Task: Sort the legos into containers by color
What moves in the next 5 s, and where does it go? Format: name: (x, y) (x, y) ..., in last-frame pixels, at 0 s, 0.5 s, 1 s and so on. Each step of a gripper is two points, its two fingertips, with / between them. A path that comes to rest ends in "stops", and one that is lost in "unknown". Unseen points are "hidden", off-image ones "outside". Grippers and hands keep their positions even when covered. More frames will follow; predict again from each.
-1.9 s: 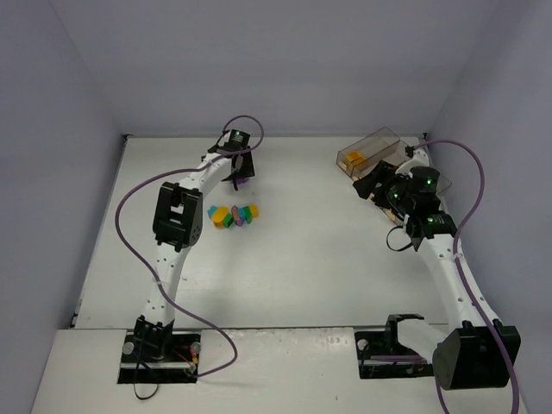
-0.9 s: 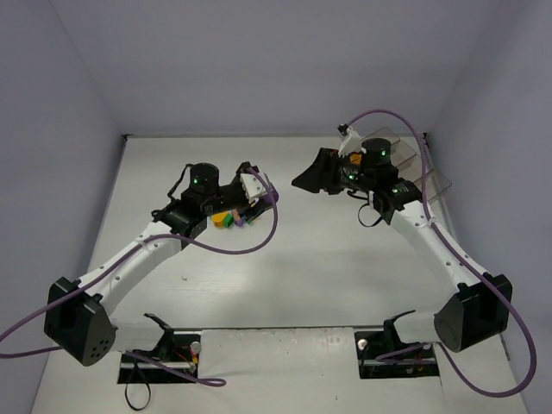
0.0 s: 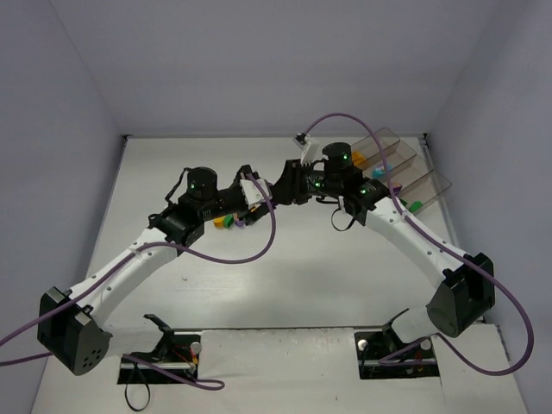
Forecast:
round purple lego: (273, 198) hidden hidden hidden (406, 177) hidden hidden hidden hidden (407, 177) (407, 177)
square green lego: (228, 220) hidden hidden hidden hidden (228, 220) (228, 220) (228, 220) (226, 218) (224, 206) (228, 195)
rounded yellow lego: (220, 216) (220, 216) (220, 216) (220, 216) (220, 216) (220, 216) (220, 216) (220, 216) (218, 215) (217, 202) (222, 190)
robot's left gripper: (268, 185)/(275, 204) (229, 199)/(252, 216) (206, 217)/(233, 226) (207, 221)/(234, 230) (206, 219)/(233, 225) (205, 206)/(227, 203) (208, 225)/(229, 211) (214, 226)/(229, 208) (220, 224)/(229, 212) (211, 204)/(220, 190) (222, 198)/(230, 184)
robot's right gripper: (265, 198)/(269, 197) (368, 168)/(374, 172) (405, 166)/(411, 171) (406, 161)/(413, 166) (399, 158)/(416, 169) (360, 159)/(380, 166) (353, 187)/(373, 194) (351, 189)/(371, 196) (347, 191)/(367, 196) (289, 204)/(306, 199) (241, 199)/(257, 191)

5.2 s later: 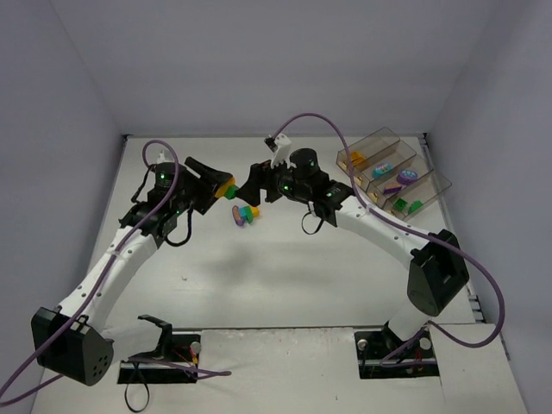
square green lego: (231, 191) (235, 187) (236, 186) (260, 193) (323, 188) (414, 197) (413, 198) hidden (419, 195) stops
small teal lego: hidden hidden hidden hidden (221, 179) (218, 188) (226, 199) (240, 209) (246, 212) (248, 215) hidden
rounded yellow lego: (225, 187) (229, 183) (229, 182) (234, 190) (229, 188) (222, 198) (227, 211) (238, 220) (243, 222) stops
robot's left gripper: (222, 193)/(230, 179) (226, 189)/(234, 175) (227, 187)/(235, 174) (227, 193)/(235, 180) (224, 195)/(234, 186) (212, 203)/(227, 203) (219, 207)/(233, 215) (231, 210)/(241, 224) (239, 213)/(248, 229) stops
robot's right gripper: (236, 195)/(251, 187) (229, 194)/(242, 186) (230, 195)/(235, 192) (246, 212)/(251, 209) (331, 182)/(338, 182) (407, 193)/(413, 197) (403, 186)/(419, 197) (308, 174)/(323, 176) (254, 205)/(267, 201) (241, 214)/(253, 210) (240, 218)/(245, 216)

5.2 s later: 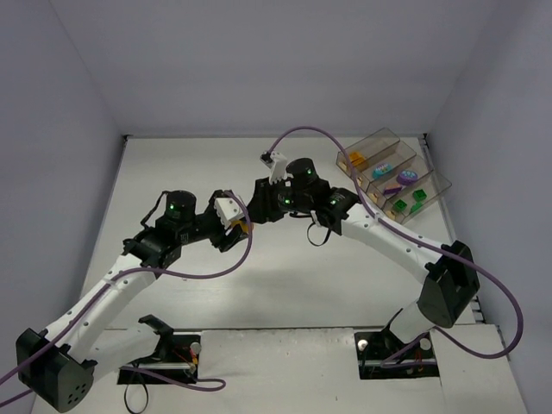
small teal lego: hidden (279, 184) (327, 160) hidden (366, 168) (370, 176) (371, 177) (371, 177) hidden hidden (371, 177)
rounded yellow lego: (243, 227) (245, 229) (244, 231) (243, 232) (244, 230) (247, 228) (251, 221) (251, 224) (288, 195) (330, 162) (359, 140)
robot's left gripper: (239, 215)/(248, 232) (242, 217)/(250, 233) (240, 223)/(249, 238) (238, 226)/(248, 240) (239, 224)/(248, 239) (243, 220)/(252, 236) (246, 212)/(254, 228) (247, 215)/(255, 232) (242, 209)/(255, 234) (220, 214)/(243, 228) (210, 217)/(234, 229)
robot's right gripper: (241, 218)/(245, 217) (269, 190)/(275, 189) (354, 155)/(360, 157) (366, 160)/(372, 163) (363, 156)/(375, 163) (329, 151)/(342, 155) (255, 209)/(270, 200) (241, 227)/(253, 218) (248, 220)/(253, 217) (347, 145)/(353, 148) (361, 129)/(366, 133)

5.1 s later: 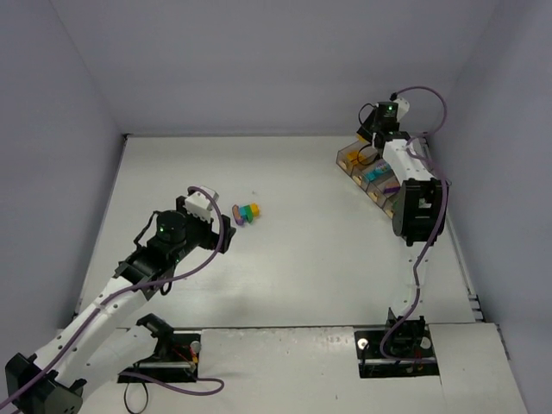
rounded yellow lego: (364, 136) (372, 144) (378, 148) stops
square yellow lego: (254, 210) (254, 210) (254, 210) (254, 210) (255, 211) (256, 211) (260, 207) (264, 203) (266, 205) (266, 211) (266, 217)
rectangular green lego: (248, 214) (248, 214) (248, 214) (248, 214) hidden hidden hidden hidden (259, 210) (258, 215) (258, 219)
robot's left gripper: (210, 218)/(235, 229) (211, 221)/(236, 231) (213, 220)/(237, 231) (225, 205)/(244, 221) (239, 203)/(254, 218) (242, 208)/(254, 222) (244, 209)/(253, 221) (247, 202)/(256, 216) (253, 205)/(262, 222) (252, 206)/(262, 223) (252, 210)/(262, 228)
robot's right gripper: (360, 129)/(366, 133) (372, 131)/(377, 136) (367, 135)/(378, 144) (366, 127)/(382, 135) (355, 171)/(377, 181) (352, 182)/(373, 191) (349, 188)/(369, 196) (318, 203)/(333, 205) (277, 209)/(294, 207) (260, 219)/(276, 216) (263, 216)/(270, 215)

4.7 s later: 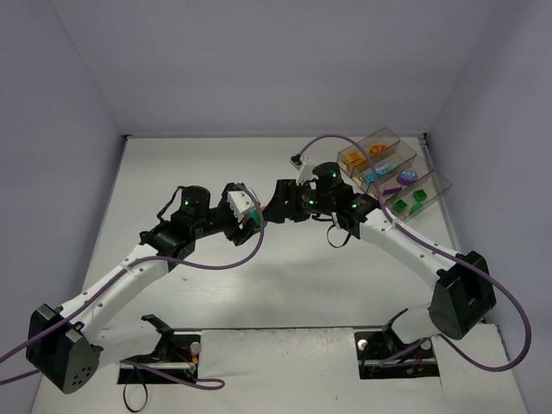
square yellow lego: (266, 214) (268, 217) (270, 217) (294, 200) (335, 169) hidden hidden (367, 154) stops
rectangular green lego: (258, 217) (259, 220) (261, 220) (287, 249) (332, 299) (353, 315) stops
square teal lego: (252, 216) (253, 219) (254, 220) (261, 205) (273, 178) (277, 168) stops
robot's left gripper: (252, 208)/(262, 225) (252, 211)/(261, 228) (252, 212)/(262, 229) (254, 225)/(256, 230) (253, 225)/(257, 231) (234, 219)/(254, 232) (227, 226)/(249, 237) (229, 218)/(252, 227) (238, 221)/(259, 232) (311, 266)/(319, 287) (356, 296)/(356, 319)
robot's right gripper: (260, 218)/(274, 216) (263, 215)/(268, 215) (265, 217)/(270, 216) (281, 204)/(286, 203) (322, 171)/(327, 172) (366, 139)/(371, 142) (359, 140)/(369, 145) (358, 159)/(376, 164) (338, 221)/(358, 224) (368, 190)/(386, 198) (368, 200)/(385, 210)

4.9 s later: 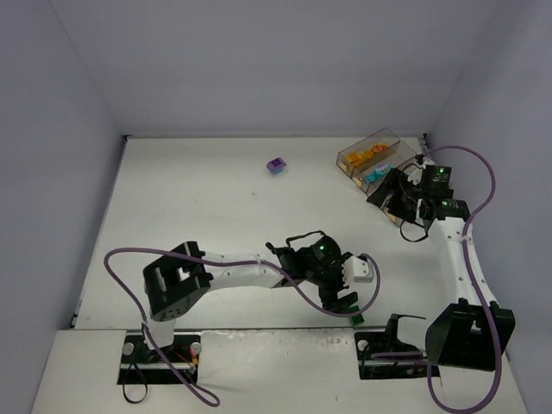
rectangular green lego: (355, 315) (355, 315) (357, 312) (331, 271) (314, 238) (311, 232) (311, 231) (340, 221) (381, 208) (415, 197) (409, 202)
robot's left gripper: (350, 290)/(351, 313) (363, 300)/(364, 323) (367, 308)/(368, 315) (336, 282)/(337, 289) (314, 225)/(318, 233) (312, 225)/(315, 233) (312, 223)/(315, 231) (307, 214)/(315, 233) (271, 203)/(289, 223) (238, 224)/(261, 235) (233, 218)/(256, 226)
robot's right gripper: (368, 200)/(385, 209) (367, 205)/(383, 214) (364, 207)/(380, 216) (360, 208)/(374, 216) (326, 217)/(335, 219) (310, 220)/(317, 220) (304, 227)/(309, 226) (305, 227)/(308, 226) (344, 200)/(348, 201) (417, 190)/(420, 192) (410, 184)/(424, 194)

